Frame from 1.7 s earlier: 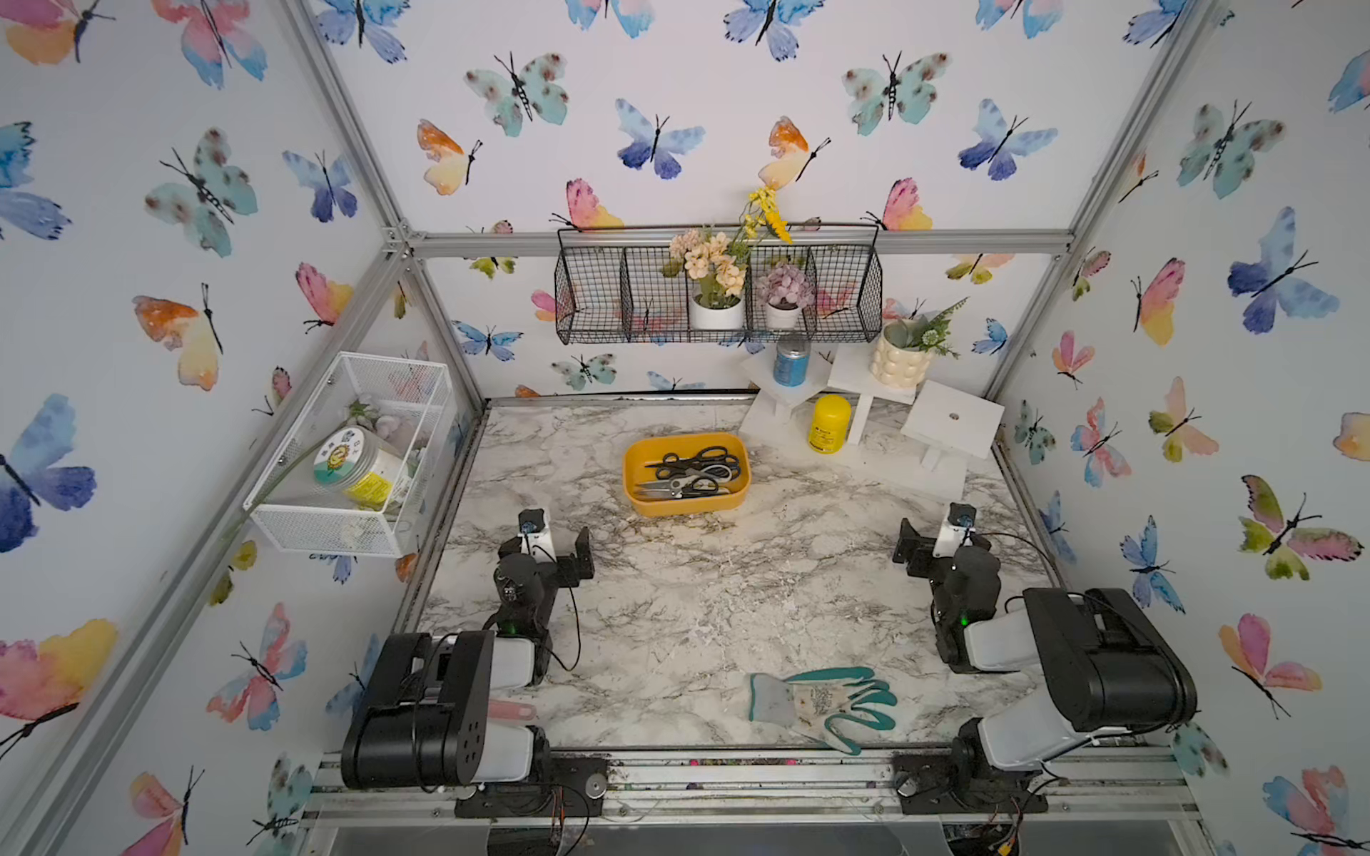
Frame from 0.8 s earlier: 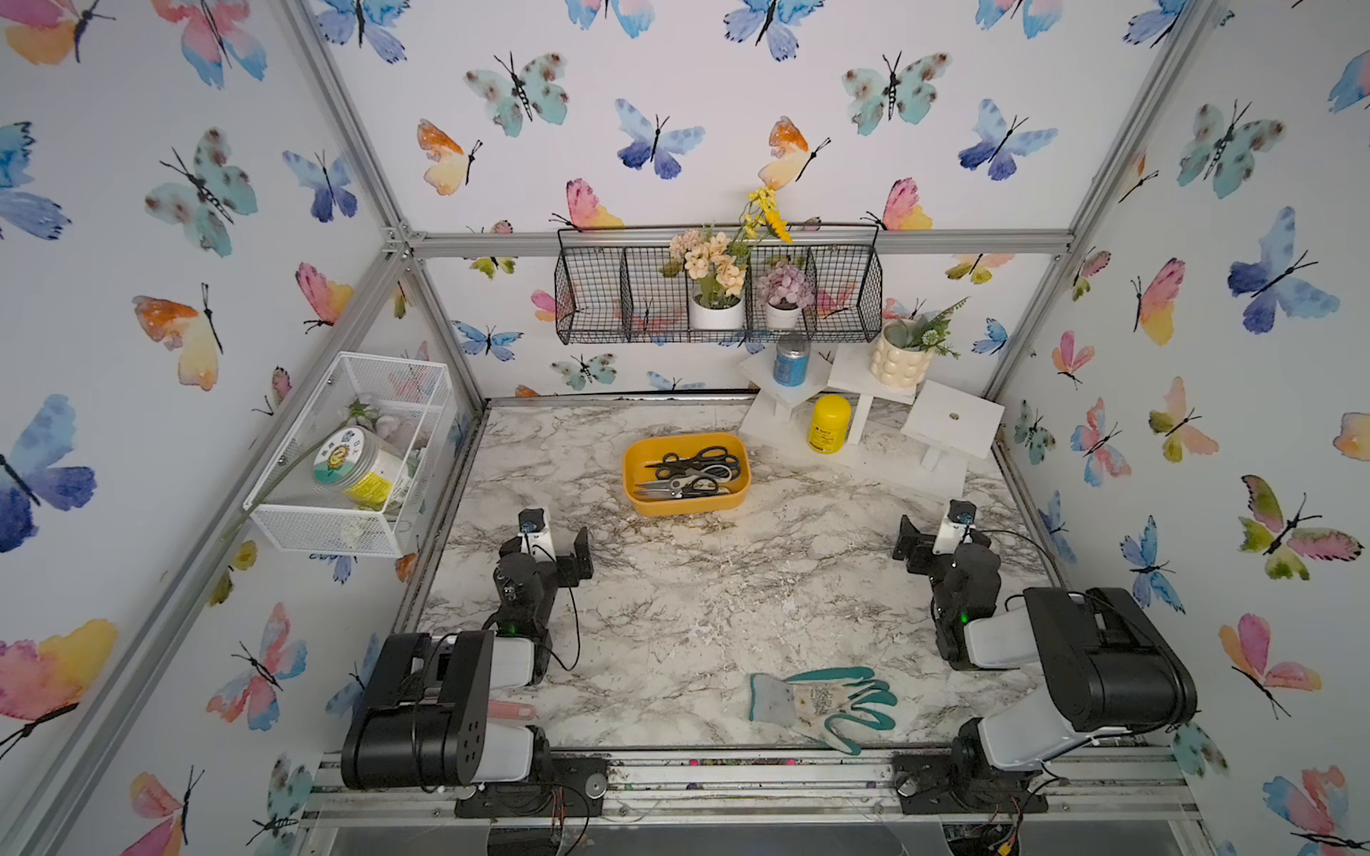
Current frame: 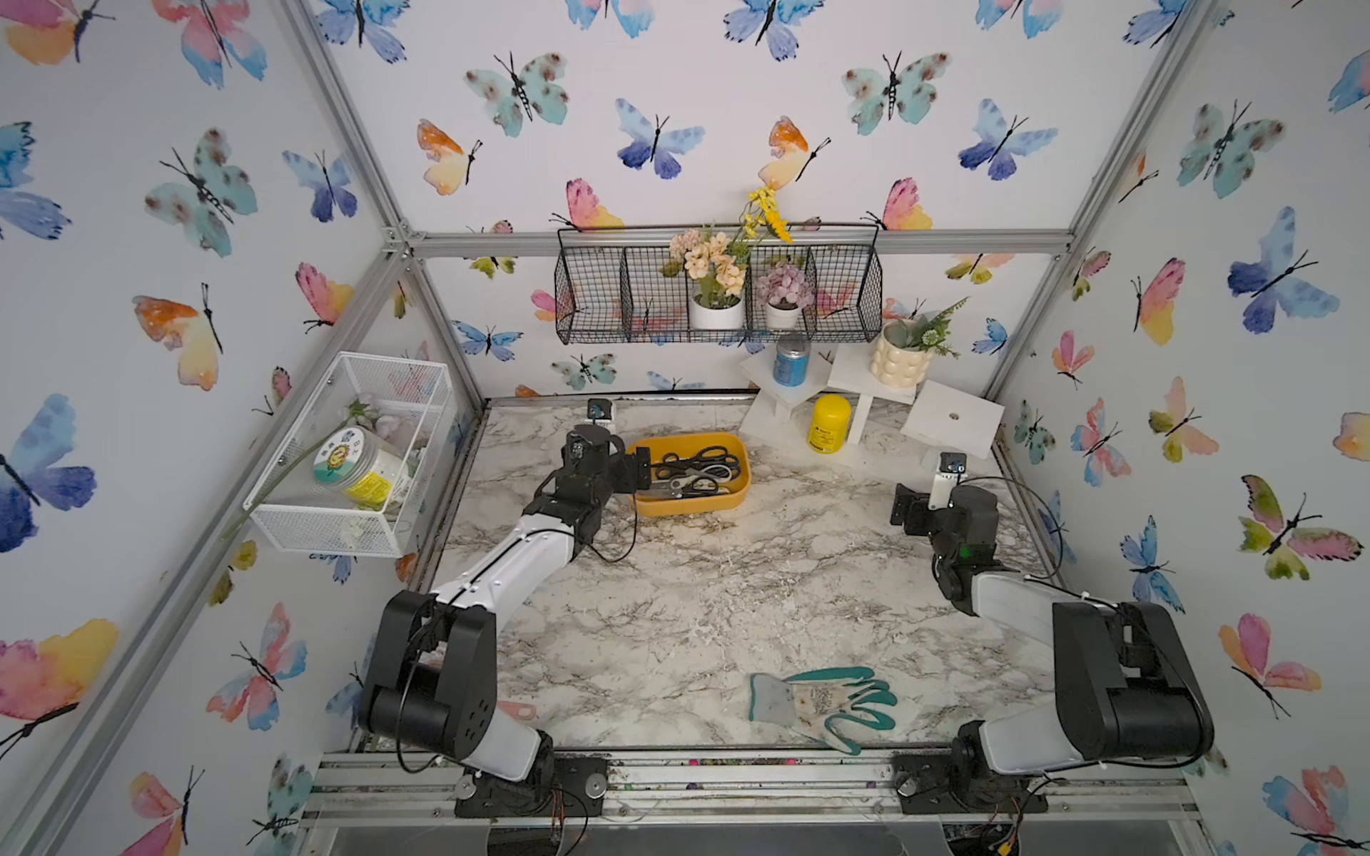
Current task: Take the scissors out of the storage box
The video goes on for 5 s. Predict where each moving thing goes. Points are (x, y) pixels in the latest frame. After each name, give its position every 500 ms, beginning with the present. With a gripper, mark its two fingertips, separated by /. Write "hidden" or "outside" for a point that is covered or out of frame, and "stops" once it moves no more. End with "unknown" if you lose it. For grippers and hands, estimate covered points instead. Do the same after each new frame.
yellow storage box: (687, 473) (686, 474) (685, 475) (685, 475) (683, 475) (704, 489) (715, 505) stops
black-handled steel scissors: (691, 486) (690, 487) (690, 488) (689, 488) (688, 488) (699, 504) (710, 521) stops
slim dark-handled scissors: (683, 464) (682, 466) (681, 468) (681, 469) (678, 469) (698, 480) (716, 497) stops
cream-handled scissors: (685, 486) (686, 486) (687, 486) (687, 486) (686, 486) (706, 501) (723, 521) stops
large all-black scissors: (702, 464) (701, 465) (700, 466) (700, 467) (698, 467) (722, 486) (741, 509) stops
left gripper: (649, 447)/(640, 456) (650, 463)/(640, 472) (652, 478)/(640, 489) (653, 488)/(640, 498) (650, 486)/(637, 497) (656, 479)/(646, 489) (666, 472)/(657, 483) (669, 462)/(658, 474) (657, 459)/(648, 472) (646, 466)/(640, 478) (650, 473)/(643, 484)
right gripper: (897, 486)/(895, 503) (866, 482)/(865, 500) (835, 478)/(836, 497) (822, 475)/(824, 495) (822, 474)/(824, 493) (805, 477)/(810, 496) (774, 489)/(783, 509) (738, 507)/(750, 526) (714, 519)/(727, 535) (701, 524)/(714, 537) (701, 524)/(712, 535)

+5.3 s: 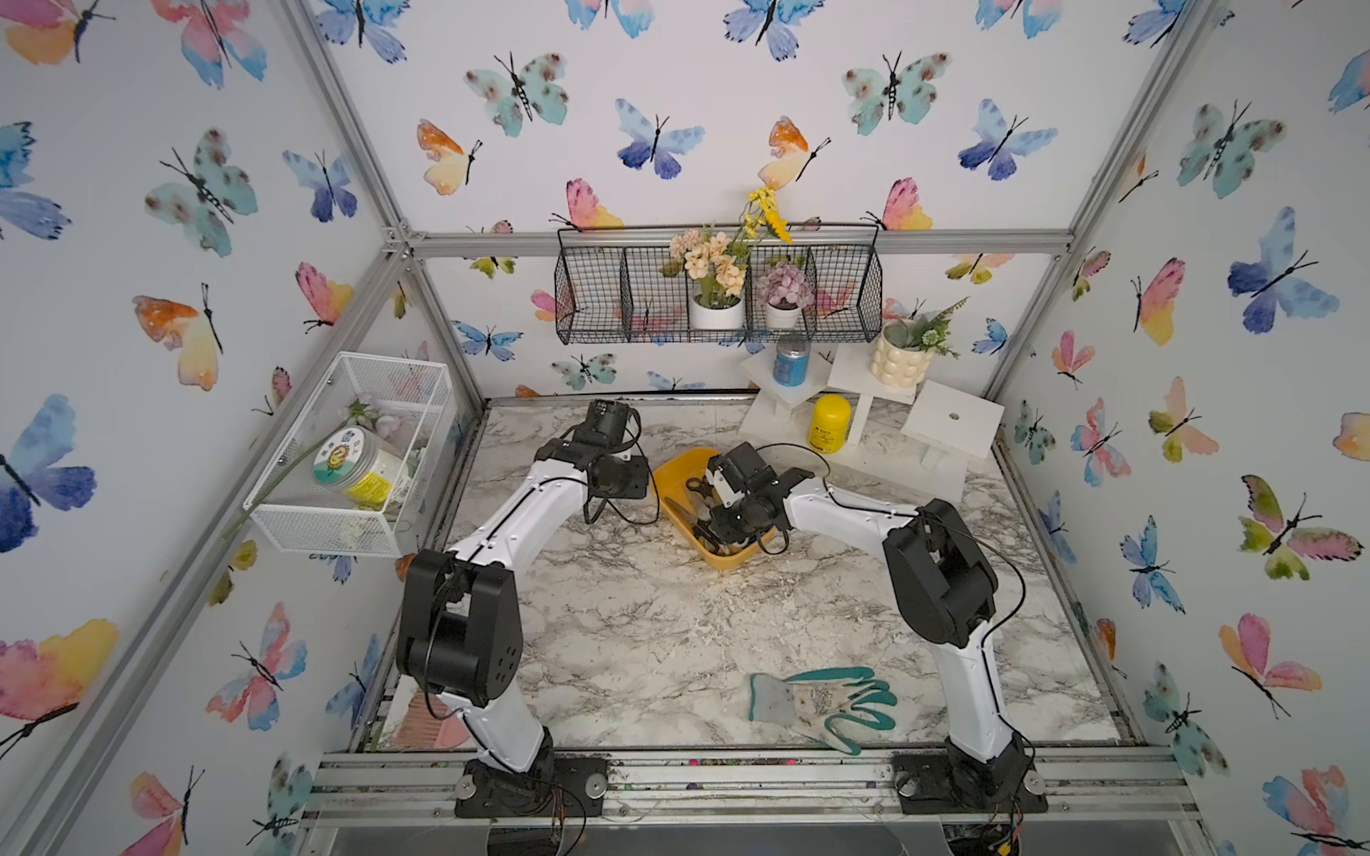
black-handled steel scissors: (709, 524) (706, 520) (718, 492) (777, 480) (821, 497) (830, 515) (829, 543) stops
right gripper: (702, 524)/(711, 533) (706, 518)/(713, 524) (722, 493)/(726, 500) (784, 484)/(787, 490) (830, 501)/(832, 507) (841, 520)/(843, 526) (839, 548)/(841, 556) (838, 544)/(840, 557) (830, 501)/(830, 518) (751, 477)/(756, 494) (723, 475)/(730, 492)

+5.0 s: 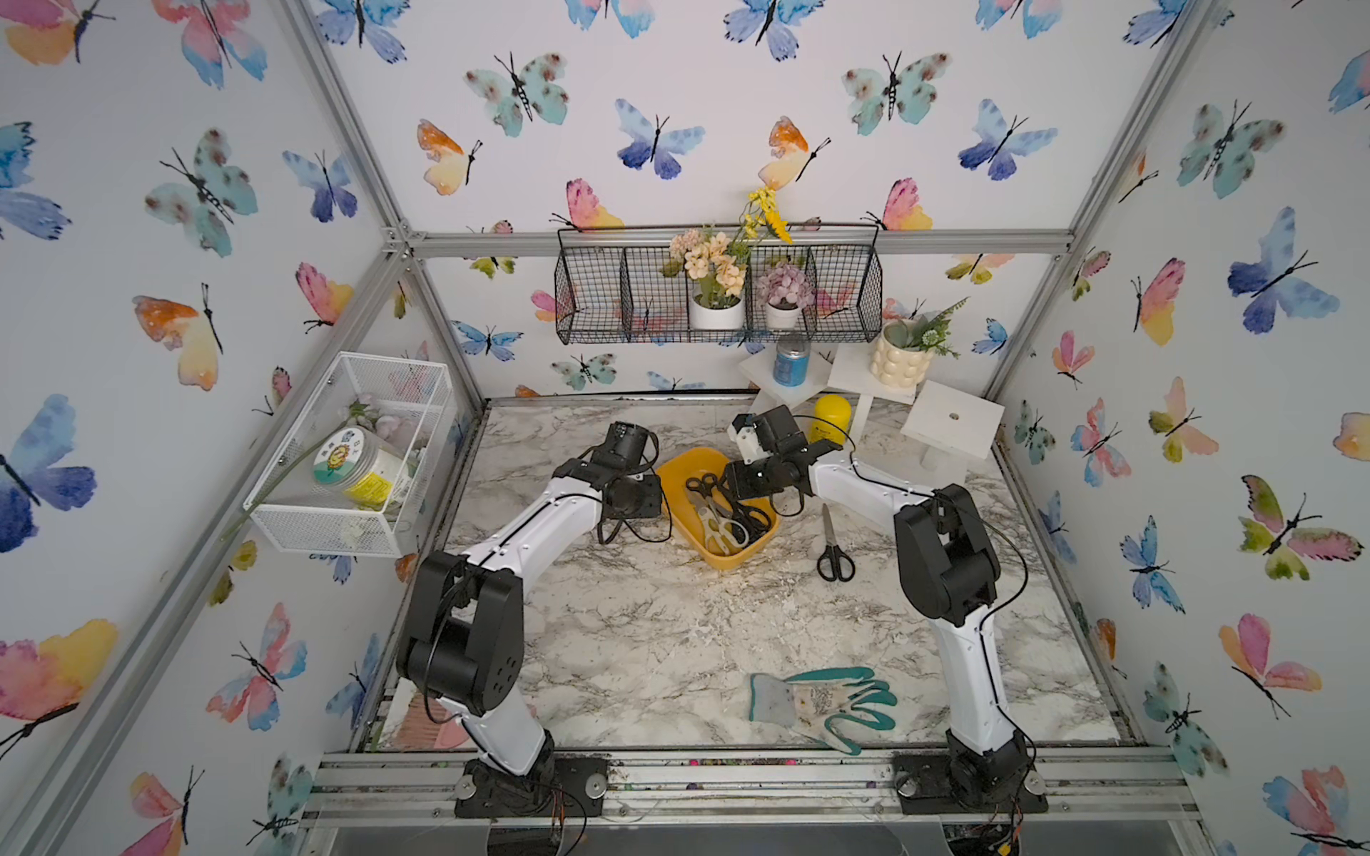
left gripper: (661, 488)/(657, 501) (661, 488)/(657, 501) (660, 488)/(656, 501) (661, 478)/(656, 490) (669, 471)/(664, 482) (681, 492)/(670, 496) (702, 503)/(691, 511) (706, 503)/(693, 511) (705, 503)/(693, 510) (691, 502)/(683, 508) (686, 502)/(679, 504)
right gripper: (723, 475)/(730, 492) (709, 491)/(718, 504) (706, 494)/(713, 504) (704, 493)/(709, 500) (714, 493)/(719, 500) (730, 509)/(736, 516) stops

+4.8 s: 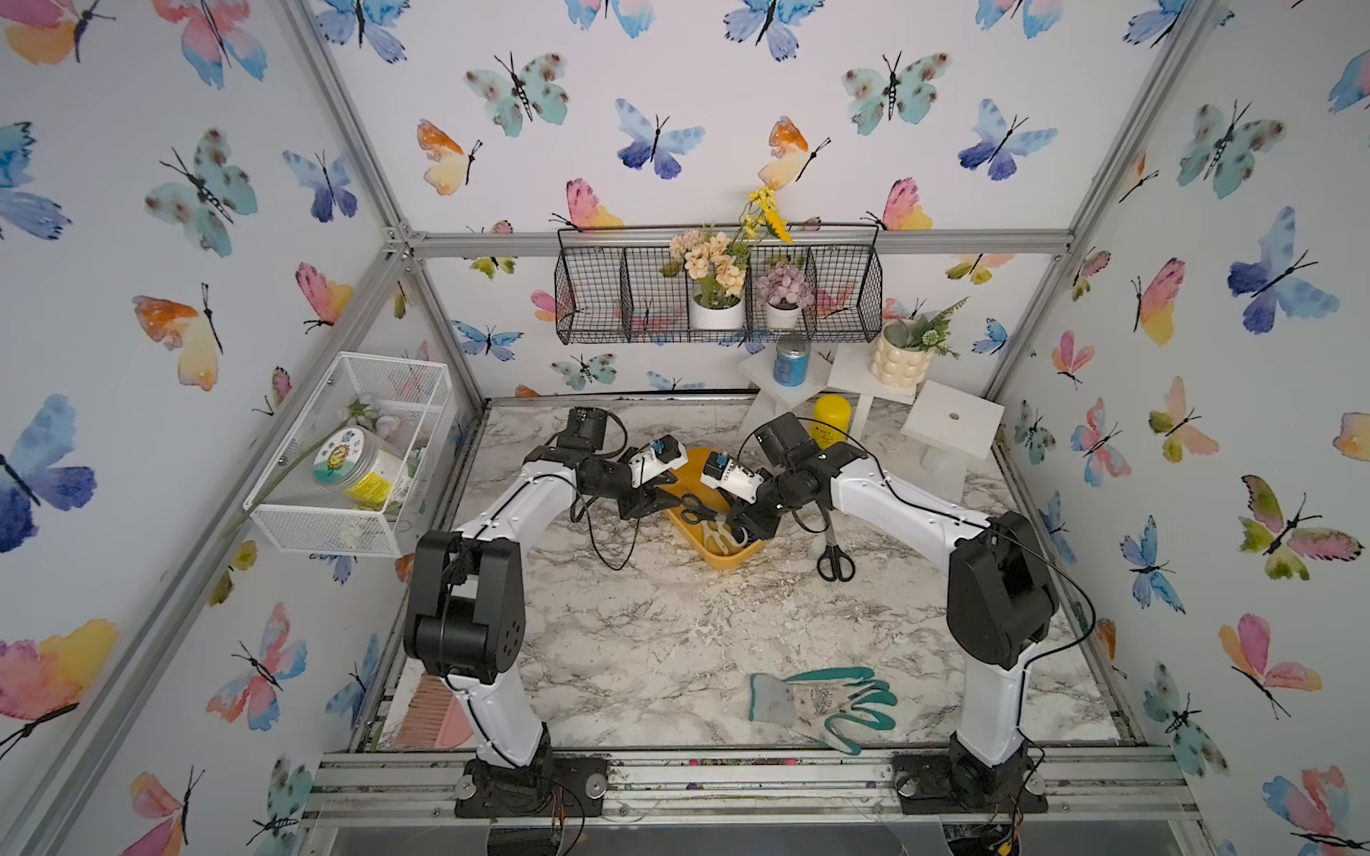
slim dark-handled scissors: (706, 511) (704, 513) (702, 514) (700, 485) (704, 457) (720, 446) (725, 445) (726, 450) (726, 464) (751, 500) (782, 539)
left gripper: (685, 501)/(679, 503) (686, 503)/(680, 507) (687, 505)/(681, 509) (685, 480)/(680, 486) (687, 459)/(683, 466) (701, 456)/(697, 464) (706, 456)/(701, 464) (709, 456)/(703, 469) (702, 457)/(706, 485) (687, 454)/(690, 485) (681, 455)/(672, 477)
right gripper: (726, 518)/(732, 524) (723, 517)/(729, 524) (719, 516)/(730, 529) (730, 475)/(745, 495) (737, 452)/(757, 476) (737, 464)/(742, 485) (737, 461)/(731, 481) (733, 463)/(729, 477) (730, 468)/(729, 475) (750, 502)/(753, 508) (778, 542)/(785, 548)

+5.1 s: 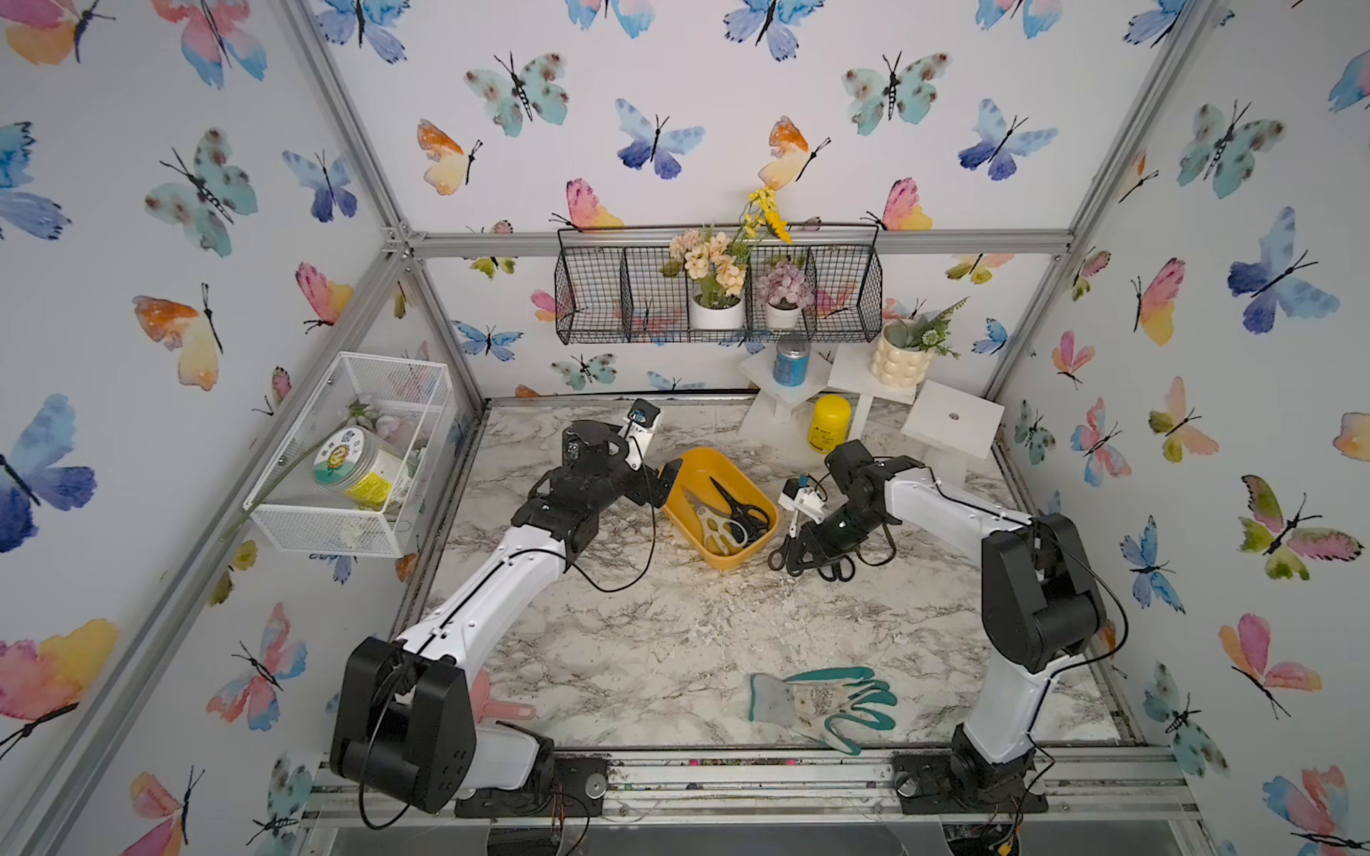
left gripper: (681, 458)/(672, 479) (679, 460)/(670, 479) (670, 458)/(661, 477) (631, 437)/(623, 445) (627, 427)/(616, 434) stops

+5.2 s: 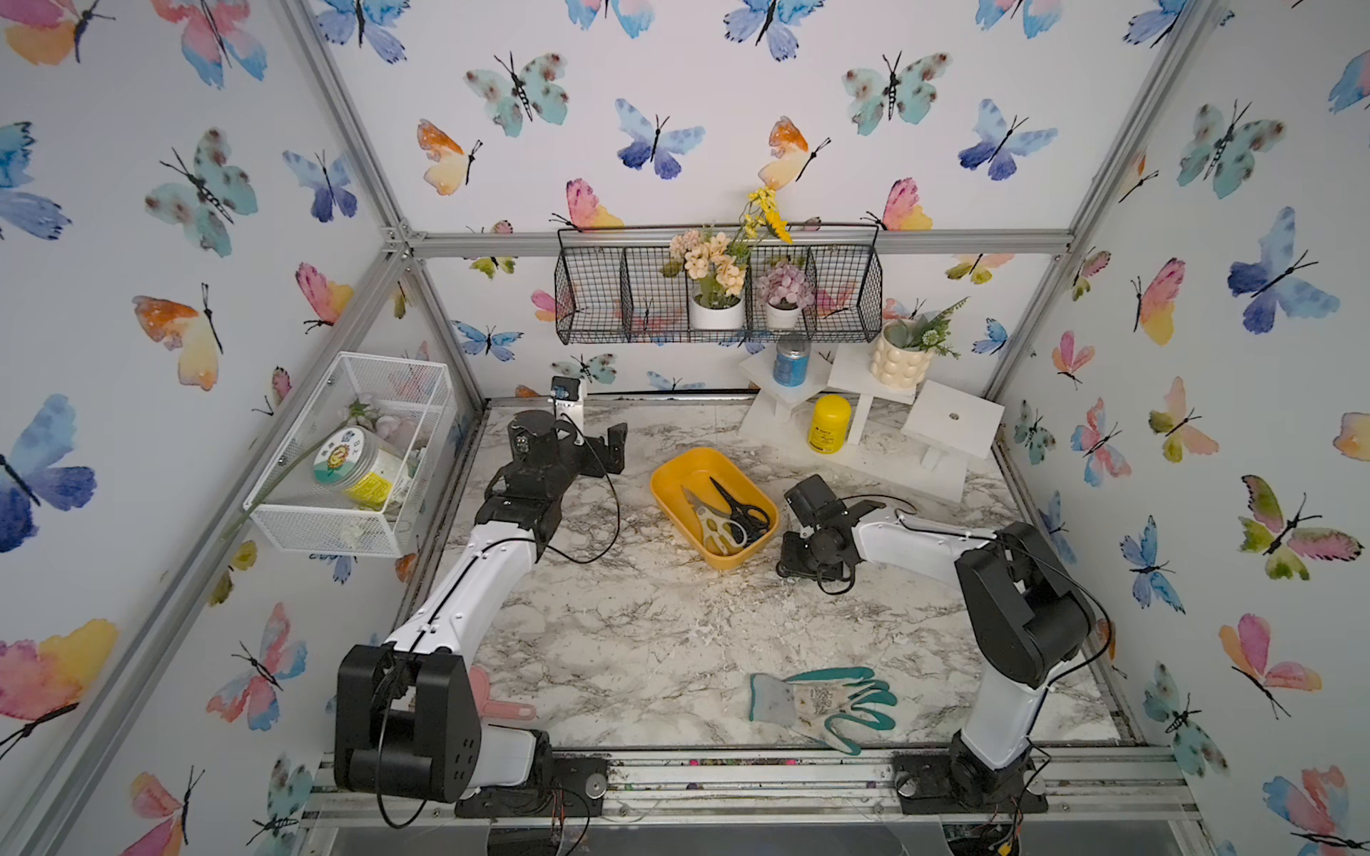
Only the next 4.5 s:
yellow storage box: (715, 507) (715, 507) (715, 507) (715, 507) (715, 507) (716, 509) (707, 519) (661, 518) (622, 529) (620, 525)
cream-handled scissors: (717, 524) (717, 524) (717, 524) (716, 522) (714, 514) (712, 487) (720, 474) (732, 501) (745, 531) (745, 548)
large all-black scissors: (743, 511) (743, 511) (743, 511) (743, 511) (743, 512) (741, 518) (723, 533) (657, 539) (612, 544) (609, 540)
left gripper: (625, 424)/(612, 430) (672, 417)/(659, 428) (621, 377)/(611, 385) (623, 404)/(616, 414) (654, 458)/(651, 472) (679, 488)/(670, 497) (673, 491)/(662, 500) (627, 490)/(616, 501) (592, 496)/(579, 507) (589, 490)/(576, 500)
right gripper: (779, 559)/(790, 565) (766, 477)/(773, 494) (731, 496)/(745, 512) (725, 520)/(739, 531) (727, 519)/(736, 525) (727, 496)/(733, 503) (735, 484)/(741, 491) (743, 510)/(749, 516) (750, 540)/(756, 546) (746, 555)/(754, 562)

